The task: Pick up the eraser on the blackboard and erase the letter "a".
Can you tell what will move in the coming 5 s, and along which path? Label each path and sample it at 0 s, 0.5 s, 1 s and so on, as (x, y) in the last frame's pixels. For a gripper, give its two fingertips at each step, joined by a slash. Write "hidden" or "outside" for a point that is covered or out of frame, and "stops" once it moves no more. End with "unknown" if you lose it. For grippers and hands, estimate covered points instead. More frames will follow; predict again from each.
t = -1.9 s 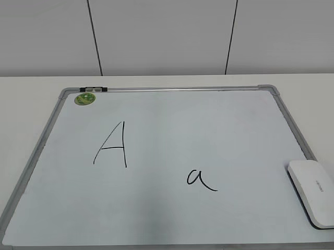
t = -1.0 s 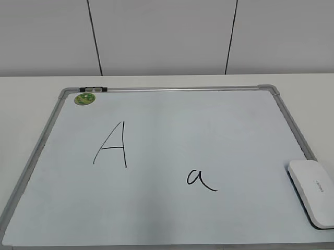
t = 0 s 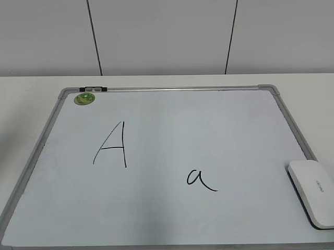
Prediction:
robot's left gripper: outside outside/(7, 93) (6, 102)/(21, 102) (26, 128)/(39, 128) (36, 142)/(48, 142) (31, 139)/(43, 139) (34, 138)/(46, 138) (37, 141)/(48, 141) (43, 142)/(44, 142) stops

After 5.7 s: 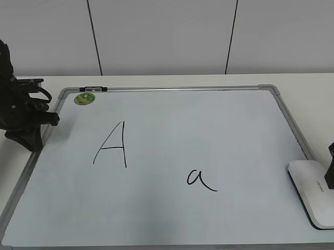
white board eraser: (315, 194) (315, 194) (315, 194) (315, 194) (315, 194) (302, 173) (276, 162) (234, 169) (226, 176) (210, 183) (197, 193)
robot's right gripper: (331, 184)/outside (314, 186)/outside (303, 189)/outside (299, 194)/(332, 194) (302, 194)/(329, 194) (290, 176)/(318, 179) (260, 157)/(286, 155) (216, 167)/(239, 160) (208, 176)/(230, 169) (189, 187)/(211, 176) (179, 197)/(200, 184)

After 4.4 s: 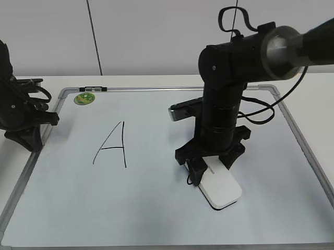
white board eraser: (213, 181) (197, 193) (203, 193) (230, 176) (257, 158) (284, 140) (285, 136) (285, 136) (283, 136) (290, 136) (289, 137)
robot's right gripper: (193, 184)/(215, 174) (177, 197)/(199, 184) (188, 196)/(210, 182) (200, 178)/(222, 165) (241, 147)/(264, 141) (269, 140)/(294, 138) (269, 136)/(293, 136) (270, 137)/(293, 136) (268, 137)/(291, 136) (275, 136)/(299, 136) (274, 136)/(299, 136)

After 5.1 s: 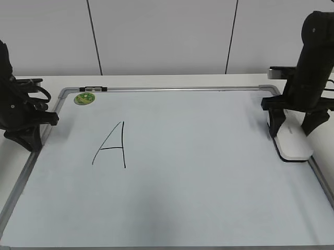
robot's left gripper: (44, 142)/(46, 142) (44, 142)/(46, 142) (38, 137)/(47, 136) (3, 109)/(35, 110) outside/(5, 85) outside outside stops
robot's right gripper: (273, 136)/(300, 136) (271, 132)/(301, 133) (277, 112)/(309, 112) (283, 93)/(315, 94) (298, 56)/(328, 59) (333, 64)/outside outside outside stops

